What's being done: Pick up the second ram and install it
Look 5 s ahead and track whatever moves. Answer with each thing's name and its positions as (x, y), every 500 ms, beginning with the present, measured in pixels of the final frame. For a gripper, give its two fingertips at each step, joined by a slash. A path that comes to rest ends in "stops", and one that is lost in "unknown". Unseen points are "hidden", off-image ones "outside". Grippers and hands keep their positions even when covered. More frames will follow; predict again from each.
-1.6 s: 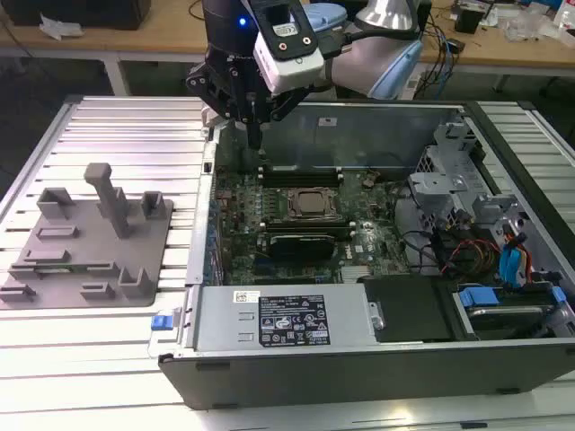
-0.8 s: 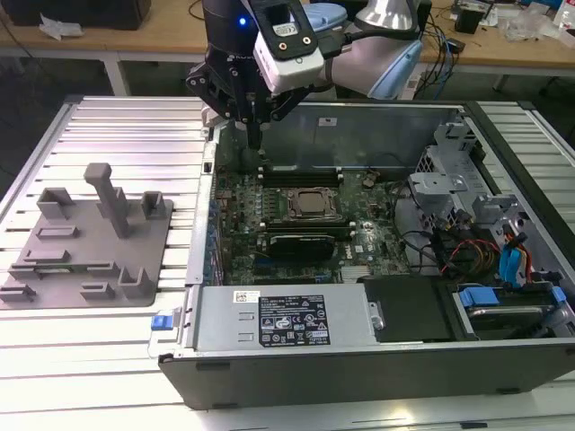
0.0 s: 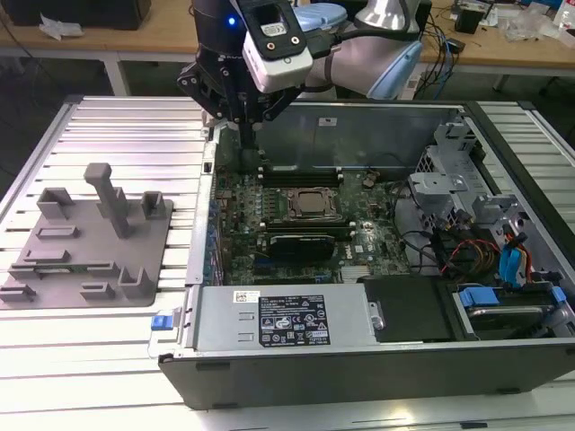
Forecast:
gripper: (244, 161)/(244, 161) (241, 161)/(241, 161) (237, 161)/(237, 161) (230, 161)/(230, 161) (224, 161)/(224, 161) (219, 161)/(219, 161) (211, 161)/(211, 161) (202, 161)/(202, 161) (195, 161)/(195, 161) (186, 161)/(186, 161) (172, 161)/(172, 161)

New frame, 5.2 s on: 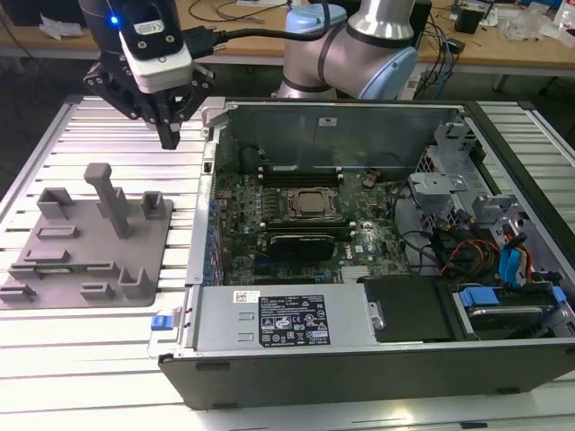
gripper: (168, 161)/(168, 161) (162, 161)/(162, 161) (153, 161)/(153, 161) (144, 161)/(144, 161) (130, 162)/(130, 162) (118, 164)/(118, 164) (105, 165)/(105, 165) (89, 166)/(89, 166) (70, 168)/(70, 168) (55, 170)/(55, 170) (47, 174)/(47, 174)

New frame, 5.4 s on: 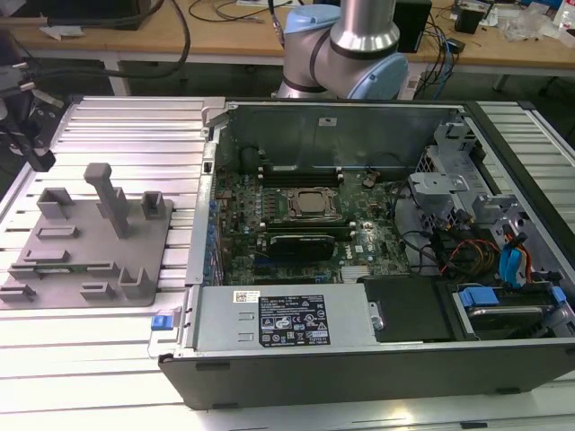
gripper: (42, 181)/(42, 181) (34, 192)/(34, 192) (30, 202)/(30, 202) (29, 214)/(29, 214) (30, 221)/(30, 221) stops

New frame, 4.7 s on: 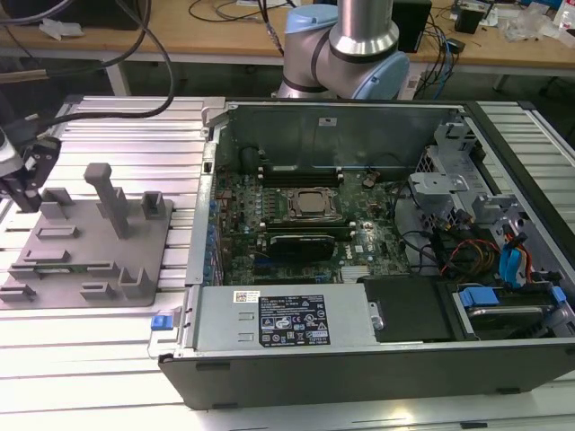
gripper: (28, 222)/(28, 222) (27, 223)/(27, 223) (26, 224)/(26, 224) (25, 226)/(25, 226) (26, 229)/(26, 229) (26, 231)/(26, 231) (26, 233)/(26, 233) (27, 235)/(27, 235) (28, 236)/(28, 236) (32, 243)/(32, 243) (35, 246)/(35, 246)

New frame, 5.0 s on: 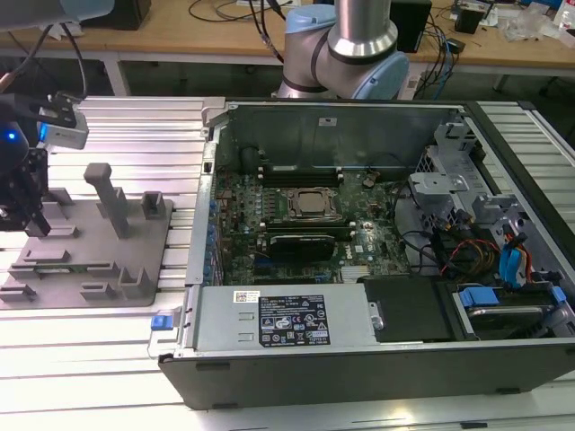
gripper: (35, 246)/(35, 246) (36, 249)/(36, 249) (38, 251)/(38, 251) (41, 256)/(41, 256) (40, 259)/(40, 259) (40, 265)/(40, 265) (43, 269)/(43, 269) (43, 266)/(39, 276) (45, 270)/(40, 281) (48, 273)/(44, 284) (48, 272)/(45, 283)

